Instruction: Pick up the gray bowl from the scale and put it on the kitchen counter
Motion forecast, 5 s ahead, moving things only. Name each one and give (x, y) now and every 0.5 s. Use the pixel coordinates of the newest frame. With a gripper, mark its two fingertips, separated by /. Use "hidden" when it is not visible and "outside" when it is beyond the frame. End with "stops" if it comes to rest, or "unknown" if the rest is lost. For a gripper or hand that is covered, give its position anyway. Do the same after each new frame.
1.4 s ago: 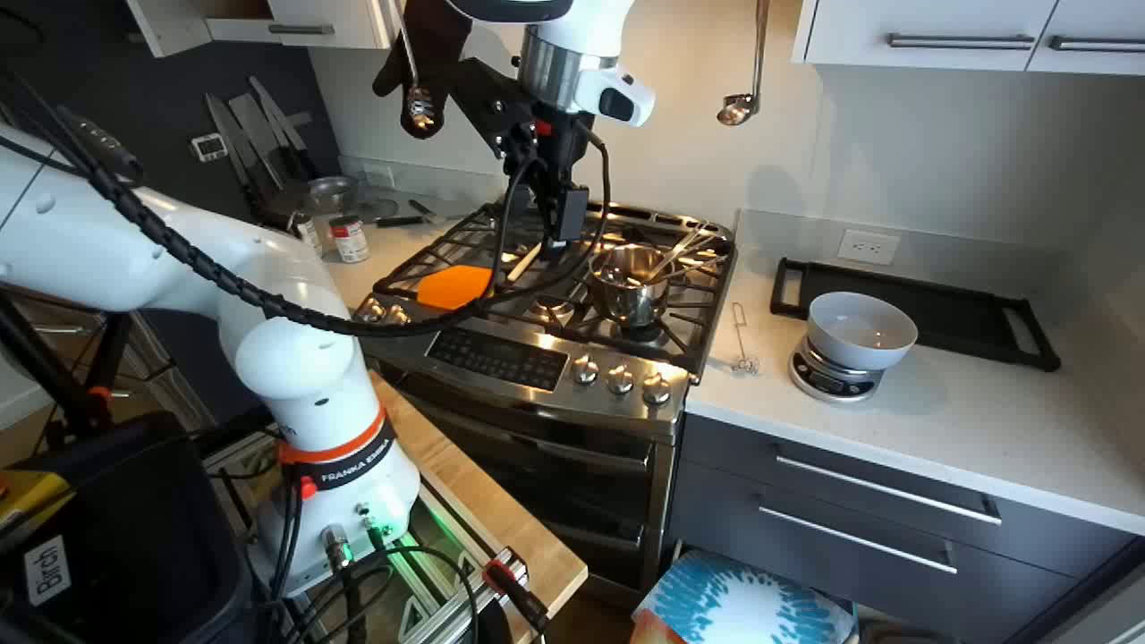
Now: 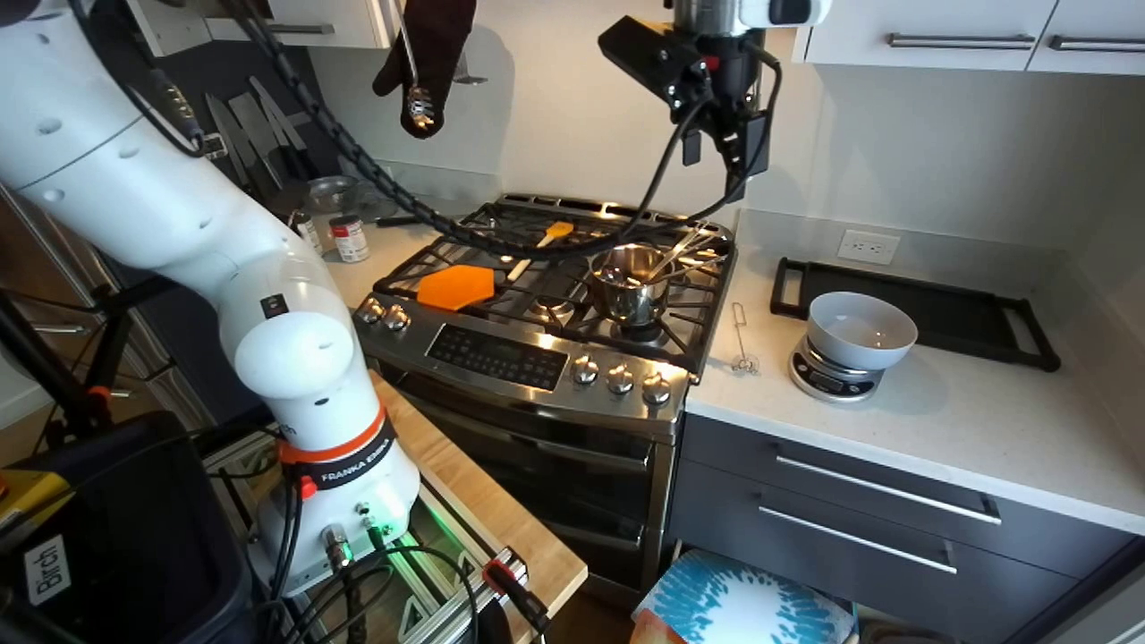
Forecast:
gray bowl: (861, 333) (861, 333) (861, 333) (861, 333) (861, 333) (861, 333) (861, 333) (859, 332) (857, 332) (859, 331) (913, 325)
gripper: (732, 200)/(692, 167) (791, 249)/(748, 212) (802, 271)/(760, 234) (818, 266)/(775, 231) (871, 303)/(832, 269) (906, 339)/(872, 302) (907, 363)/(879, 326) (895, 370)/(871, 335) (883, 361)/(874, 347) (879, 356)/(877, 354) (931, 315)/(930, 312)

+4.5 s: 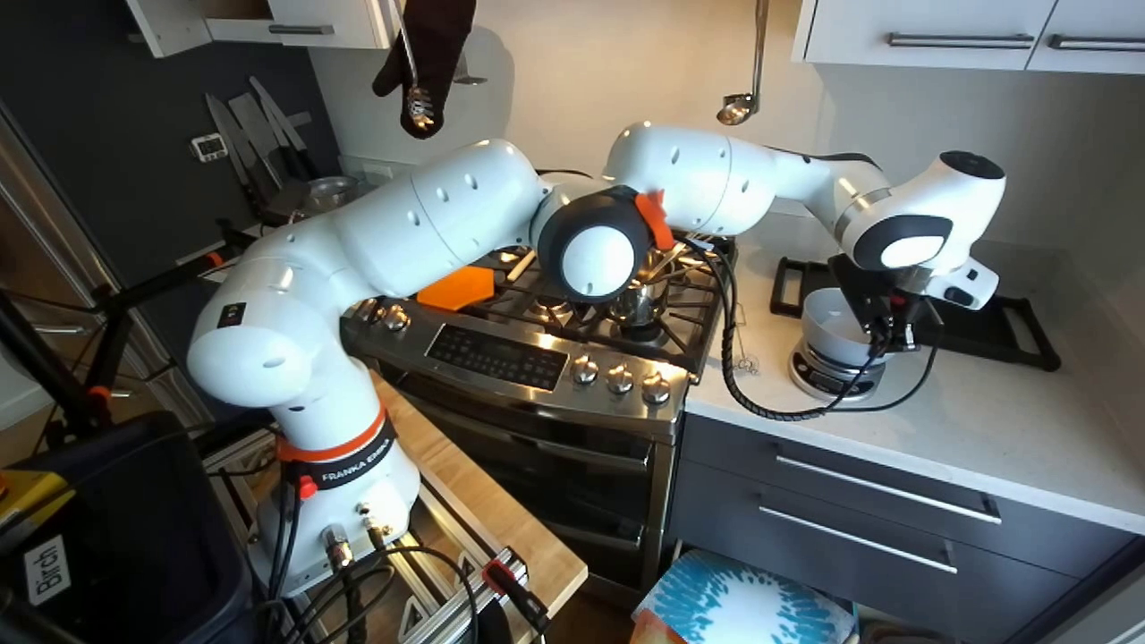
gray bowl: (855, 331) (910, 325) (964, 319) (1004, 321) (986, 351) (990, 372) (986, 391) (971, 401) (961, 404) stops
gripper: (878, 358)/(876, 355) (927, 316)/(925, 313) (991, 338)/(992, 335) (997, 350)/(998, 347) (969, 382)/(971, 379) (972, 402)/(973, 399) (972, 427)/(973, 424) (953, 436)/(954, 433) (948, 439)/(949, 436) (948, 435)/(953, 412) (939, 400)/(938, 360)

